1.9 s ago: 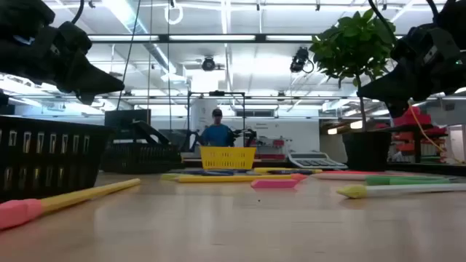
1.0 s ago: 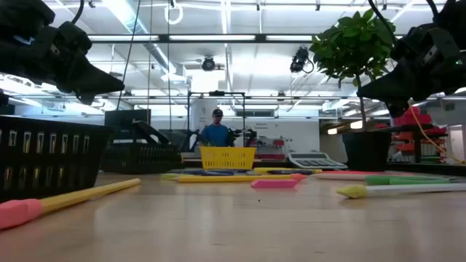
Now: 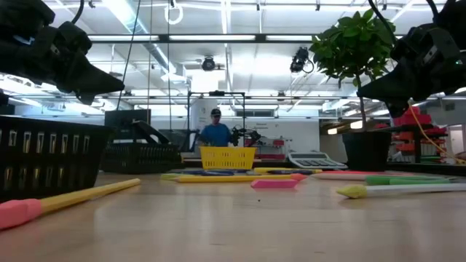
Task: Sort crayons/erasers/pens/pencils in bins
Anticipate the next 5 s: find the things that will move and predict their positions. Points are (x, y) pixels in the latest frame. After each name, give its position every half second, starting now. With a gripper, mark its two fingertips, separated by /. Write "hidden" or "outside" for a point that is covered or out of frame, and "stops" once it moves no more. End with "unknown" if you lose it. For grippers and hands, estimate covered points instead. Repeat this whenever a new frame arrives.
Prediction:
robot's left gripper: (125, 89)/(123, 87) (125, 89)/(123, 86) (125, 89)/(123, 86) (126, 70)/(125, 64) (135, 33)/(134, 27) (185, 3)/outside outside (209, 22)/(210, 17) (199, 32)/(201, 24) outside (148, 23)/(148, 19)
robot's right gripper: (358, 96)/(357, 97) (358, 96)/(357, 97) (358, 96)/(357, 97) (357, 97)/(356, 98) (357, 97)/(356, 98) (349, 58)/(349, 60) outside (315, 26)/(316, 28) (291, 101)/(294, 105) (279, 95)/(281, 101) (280, 79)/(283, 87)

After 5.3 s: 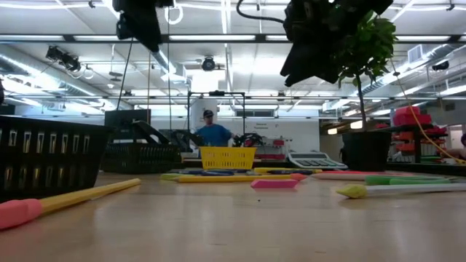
grey and black pen: (194, 172) (194, 172) (194, 172) (194, 172) (194, 172) (194, 172) (194, 172) (194, 172) (203, 160) (193, 152) (165, 147)
robot's left gripper: (159, 55)/(162, 48) (189, 102)/(199, 94) (196, 118)/(206, 112) (196, 118)/(205, 112) (194, 121)/(202, 117) (184, 161)/(192, 161) (186, 172)/(193, 173) (186, 180)/(192, 181) (192, 176)/(193, 176) (219, 125)/(219, 124) (172, 110)/(172, 110)
robot's right gripper: (283, 75)/(288, 84) (336, 56)/(340, 66) (343, 56)/(346, 65) (355, 48)/(361, 60) (353, 53)/(360, 63) (356, 56)/(361, 67) (364, 53)/(366, 64) (363, 56)/(366, 66) (358, 59)/(360, 69) (352, 64)/(354, 71) (351, 65)/(353, 72)

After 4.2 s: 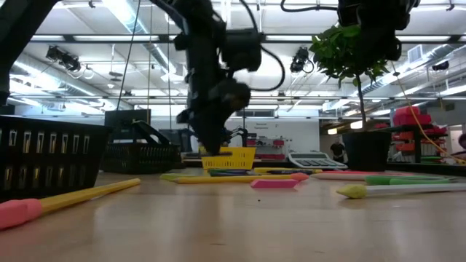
grey and black pen: (208, 154) (180, 149) (152, 144) (135, 141) hidden hidden hidden hidden hidden hidden hidden
robot's left gripper: (214, 154)/(216, 153) (199, 114)/(199, 113) (151, 124)/(151, 124) (149, 136)/(148, 135) (153, 128)/(154, 127) (201, 85)/(202, 80) (222, 100)/(221, 94) (203, 136)/(196, 133) (200, 147)/(184, 145) (185, 173)/(167, 173) (184, 182)/(172, 184)
robot's right gripper: (354, 62)/(357, 70) (351, 64)/(353, 72) (347, 67)/(349, 73) (344, 68)/(346, 73) (341, 71)/(344, 75) stops

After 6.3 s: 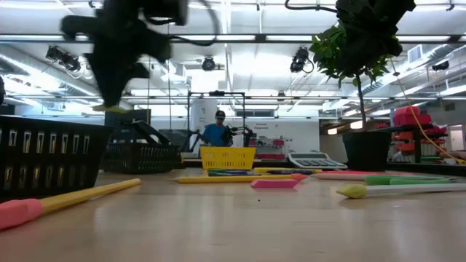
robot's left gripper: (110, 109)/(106, 107) (46, 126)/(46, 126) (52, 126)/(57, 127) (164, 95)/(172, 89) (228, 91)/(221, 86) (229, 143)/(216, 142) (228, 169)/(216, 170) (222, 174)/(212, 175) (216, 175)/(216, 175) (216, 175)/(213, 175) (217, 181)/(210, 181)
robot's right gripper: (339, 71)/(345, 75) (340, 71)/(346, 75) (340, 70)/(347, 75) (344, 70)/(350, 76) (380, 63)/(385, 72) (416, 43)/(421, 54) outside (459, 20)/(460, 35) (452, 27)/(453, 34) (461, 31)/(462, 35) (460, 33)/(461, 37)

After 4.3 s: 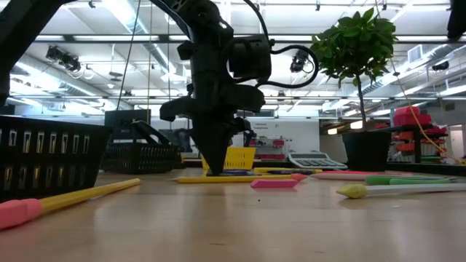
dark blue pen: (232, 174) (227, 174) (223, 169) (219, 163) (196, 130) (171, 116) (152, 126) (140, 141) hidden hidden hidden
robot's left gripper: (216, 175)/(215, 175) (218, 177)/(211, 177) (212, 187)/(208, 187) (200, 175)/(198, 175) (184, 124)/(183, 123) (161, 111)/(160, 110) (148, 125)/(148, 125) (142, 128)/(140, 126) (170, 79)/(171, 75) (164, 48)/(164, 45) (163, 16)/(163, 15)
robot's right gripper: (456, 31)/(457, 35) (461, 32)/(461, 37) (458, 33)/(459, 37) (456, 40)/(457, 44) (423, 44)/(425, 47) (406, 49)/(409, 52) (386, 55)/(389, 57) (353, 51)/(355, 55) (313, 79)/(317, 84) (315, 122)/(320, 127) (347, 134)/(347, 138)

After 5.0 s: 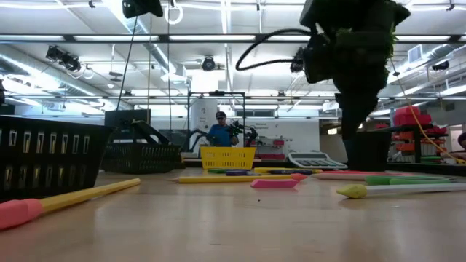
robot's left gripper: (163, 16)/(163, 15) outside outside (181, 14)/(182, 13) (207, 10)/(208, 9) (233, 82)/(235, 78) (262, 123)/(264, 121) (302, 128)/(306, 125) (298, 151)/(307, 150) (294, 167)/(302, 167) (293, 182)/(301, 182)
robot's right gripper: (347, 134)/(347, 138) (322, 13)/(321, 23) outside outside (349, 25)/(351, 33) (355, 17)/(357, 25) (360, 11)/(362, 21) (363, 30)/(364, 37) (371, 32)/(371, 39) (372, 34)/(372, 41) (373, 36)/(373, 42)

